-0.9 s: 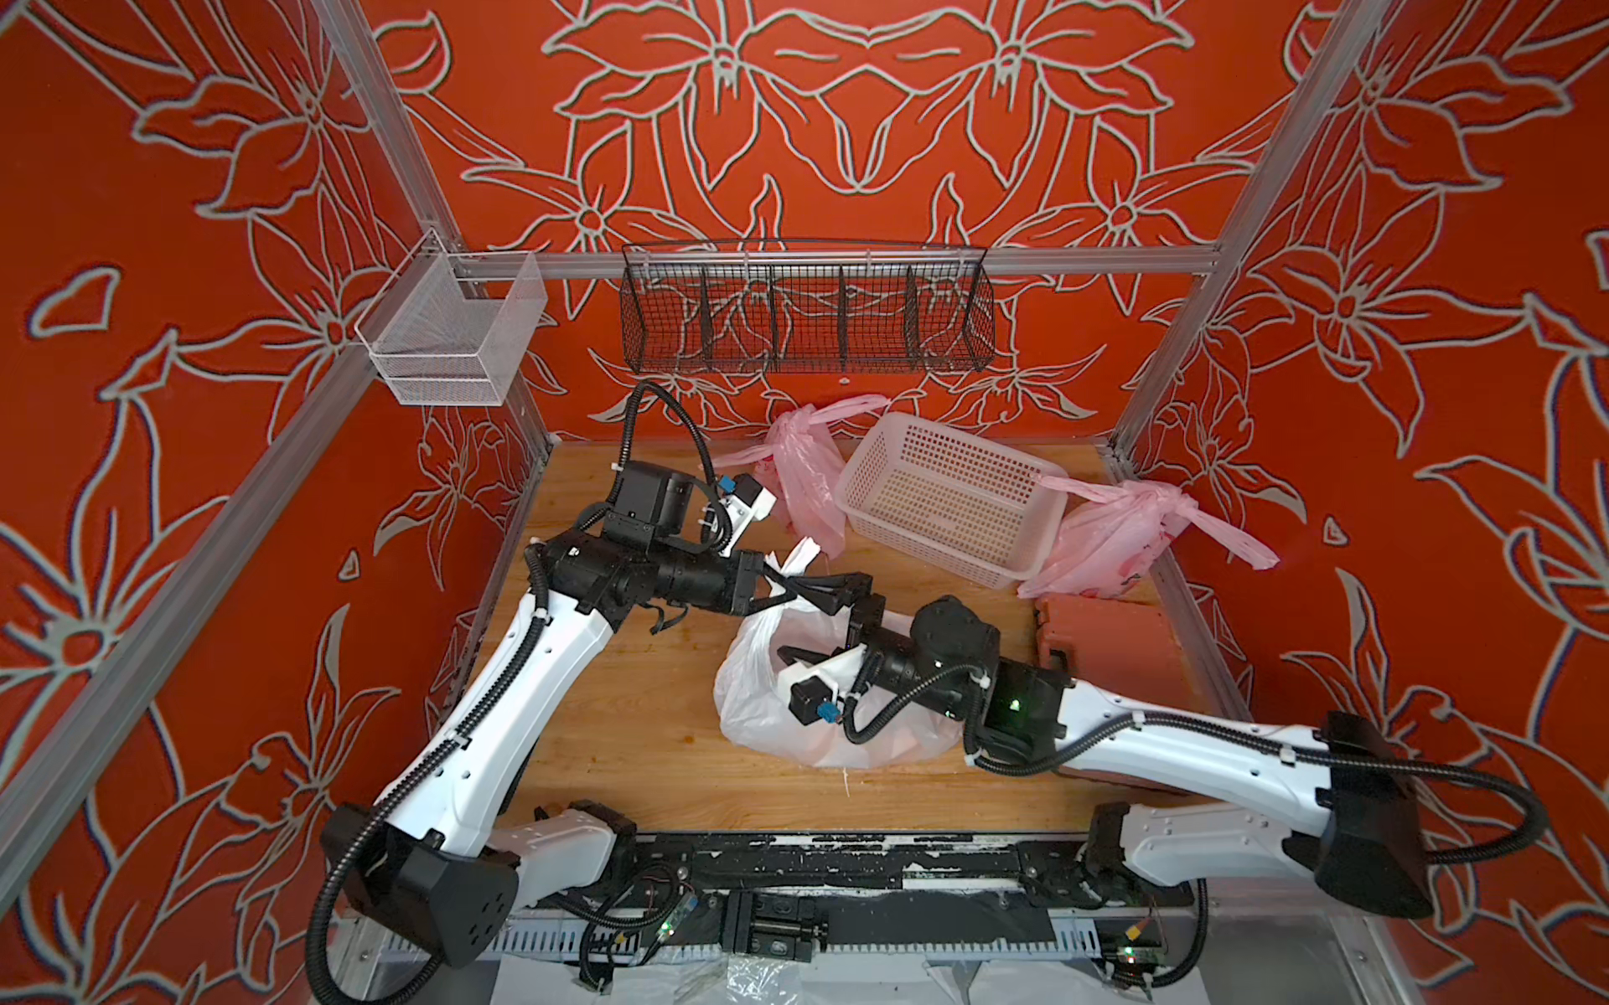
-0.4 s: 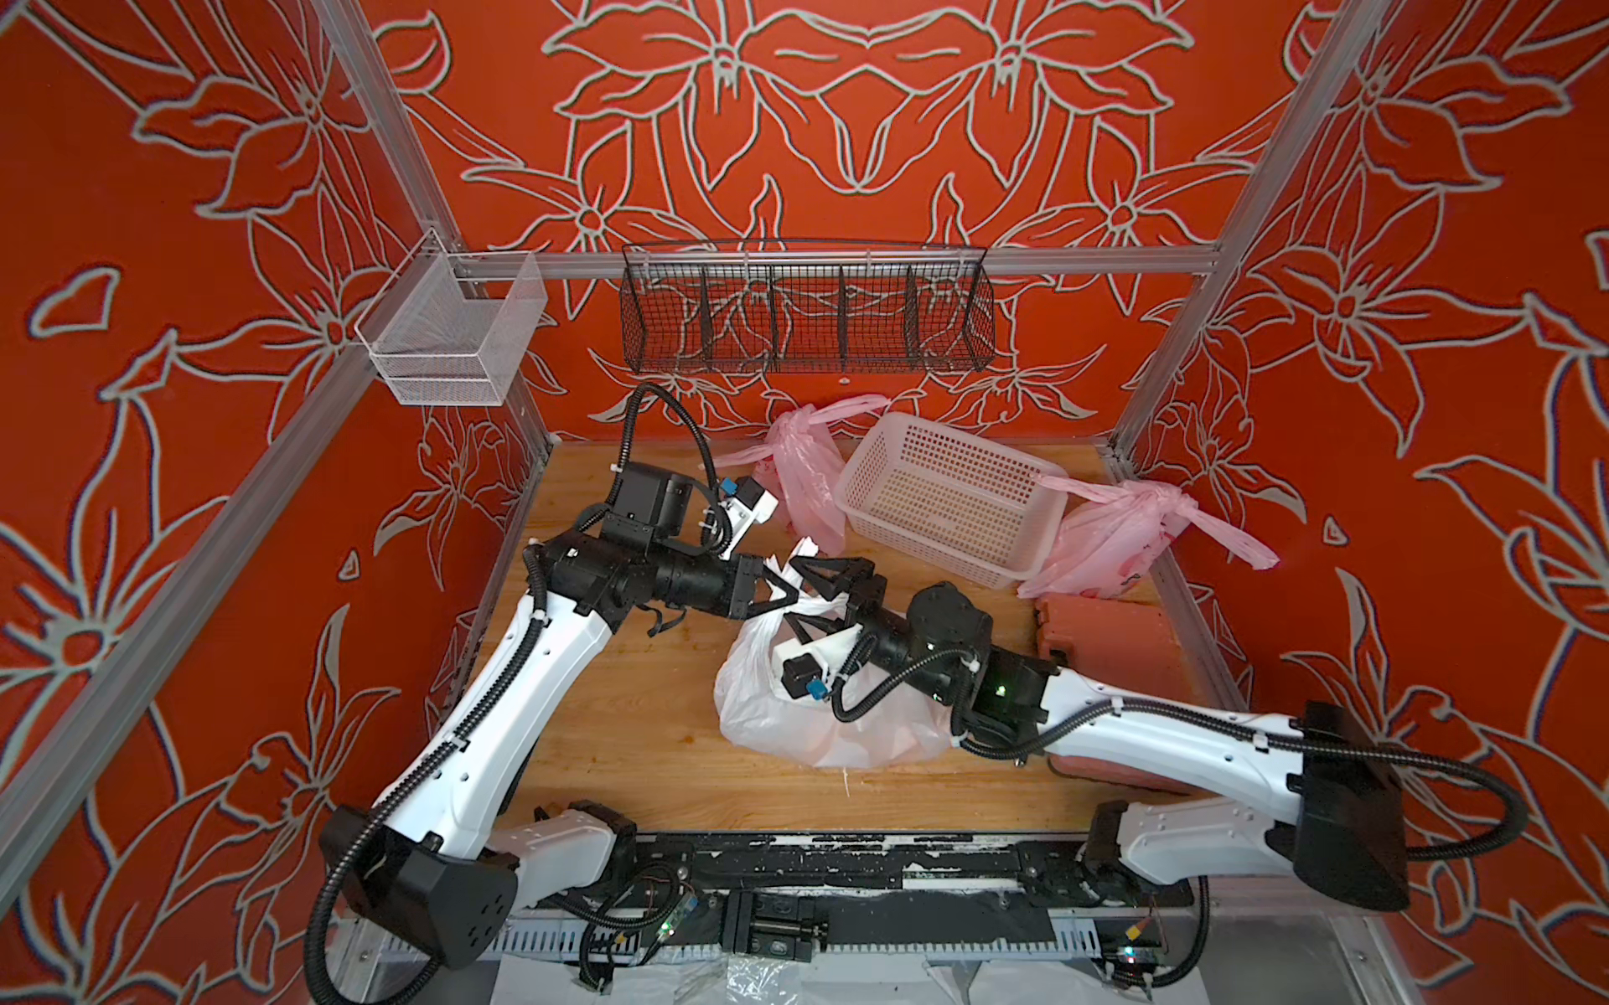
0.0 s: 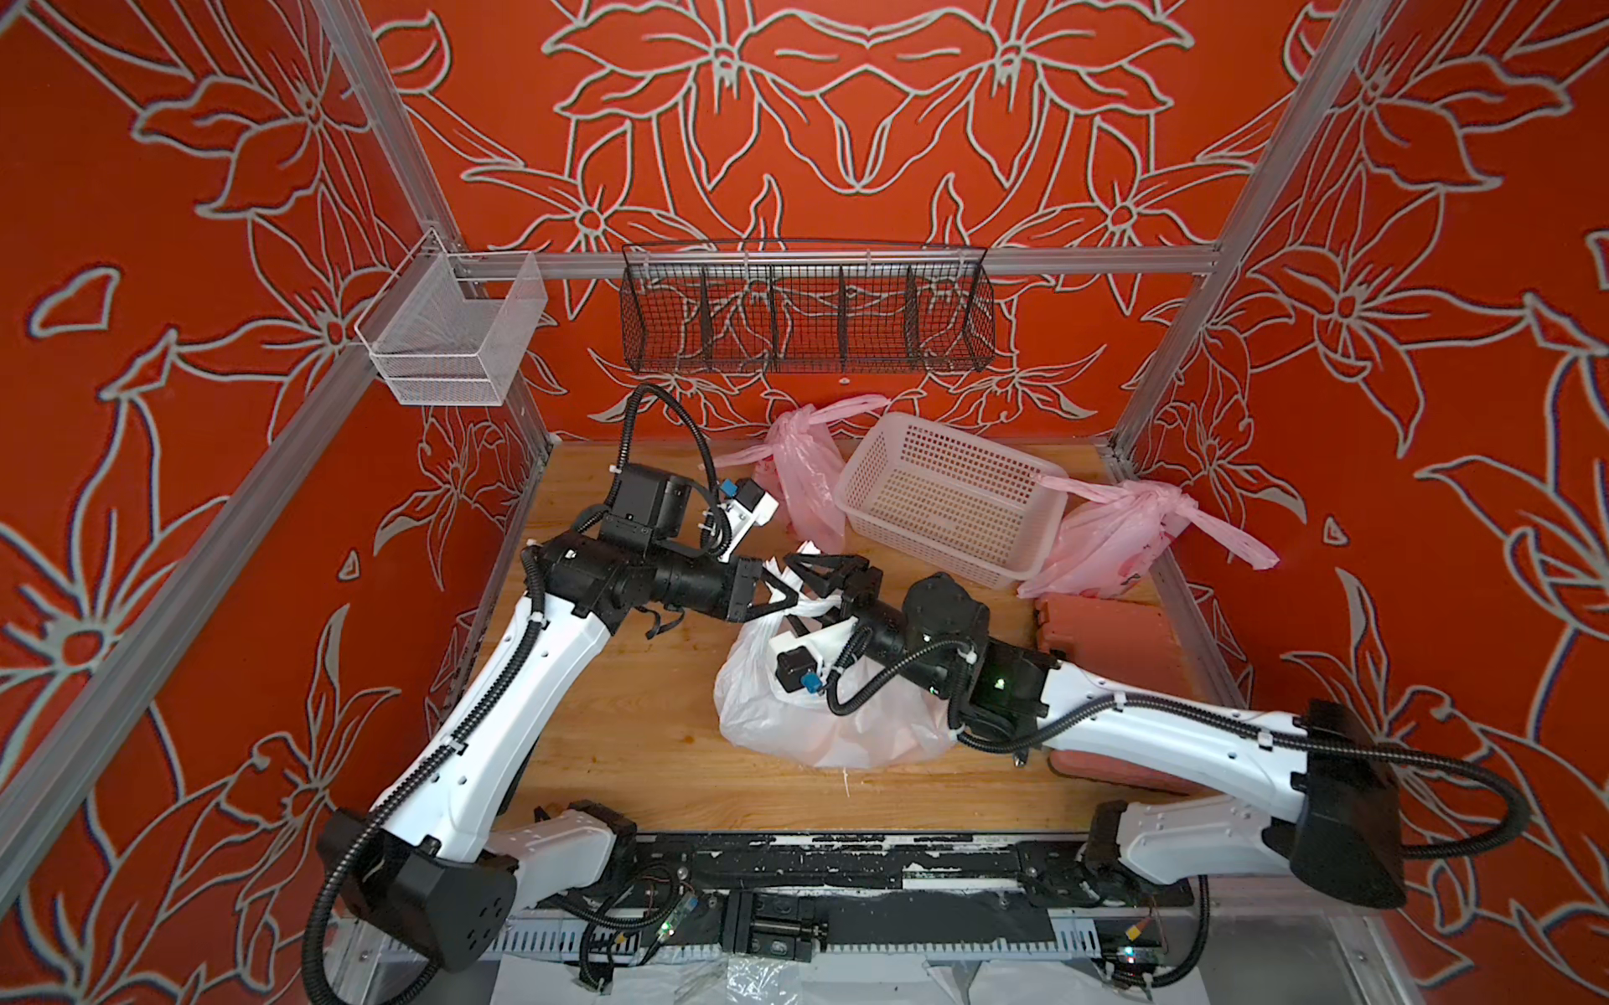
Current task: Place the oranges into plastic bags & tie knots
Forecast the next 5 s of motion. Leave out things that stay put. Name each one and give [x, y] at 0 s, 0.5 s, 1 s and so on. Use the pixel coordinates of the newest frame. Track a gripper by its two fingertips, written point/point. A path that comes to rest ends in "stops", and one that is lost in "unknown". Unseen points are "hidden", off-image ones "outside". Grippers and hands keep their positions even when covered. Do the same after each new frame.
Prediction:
white plastic bag of oranges: [832, 688] [834, 691] [845, 694] [857, 698] [864, 698] stops
left gripper: [800, 590]/[795, 603] [797, 595]/[792, 607] [765, 612]/[780, 638] [817, 673]/[835, 712] [849, 665]/[862, 685] [844, 646]/[859, 660] [837, 632]/[850, 644] [831, 628]/[844, 639] [829, 640]/[841, 652] [826, 651]/[839, 665] [828, 661]/[840, 676]
right gripper: [784, 560]/[795, 611] [787, 579]/[797, 604] [807, 591]/[815, 606] [815, 597]/[825, 610] [822, 604]/[832, 618] [826, 607]/[837, 622] [830, 611]/[840, 627] [834, 614]/[841, 635] [839, 617]/[839, 646] [844, 619]/[836, 657] [838, 619]/[830, 658]

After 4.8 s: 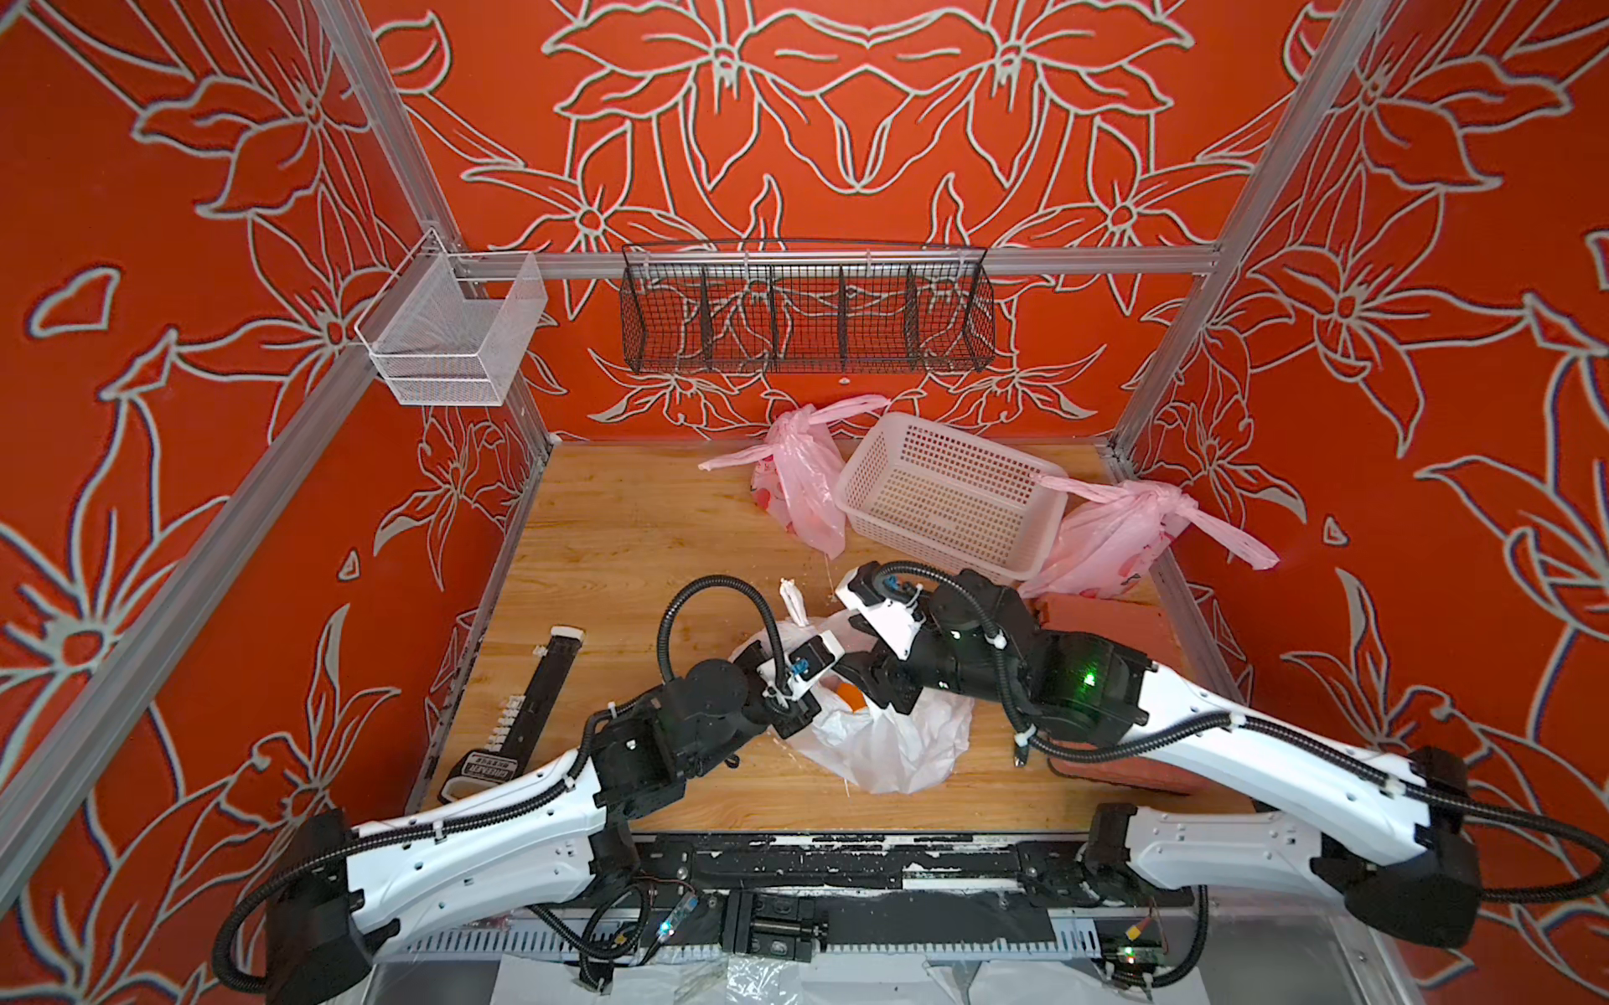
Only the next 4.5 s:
white plastic bag of oranges: [867, 706] [868, 706] [869, 706] [870, 705] [854, 693] [832, 658] [848, 618] [900, 618] stops
left gripper: [825, 658]/[837, 673] [833, 664]/[844, 680] [842, 670]/[851, 687] [845, 667]/[853, 684] [815, 664]/[822, 679] [748, 664]/[755, 676] [717, 645]/[727, 651] [819, 644]/[827, 651] [717, 617]/[717, 658] [681, 612]/[687, 645]
right gripper: [847, 621]/[835, 663] [825, 617]/[823, 650] [803, 613]/[811, 636] [791, 604]/[806, 622] [826, 576]/[838, 592] [887, 546]/[894, 556] [911, 529]/[921, 542] [891, 484]/[912, 513] [978, 576]/[979, 616] [1013, 607]/[1007, 644]

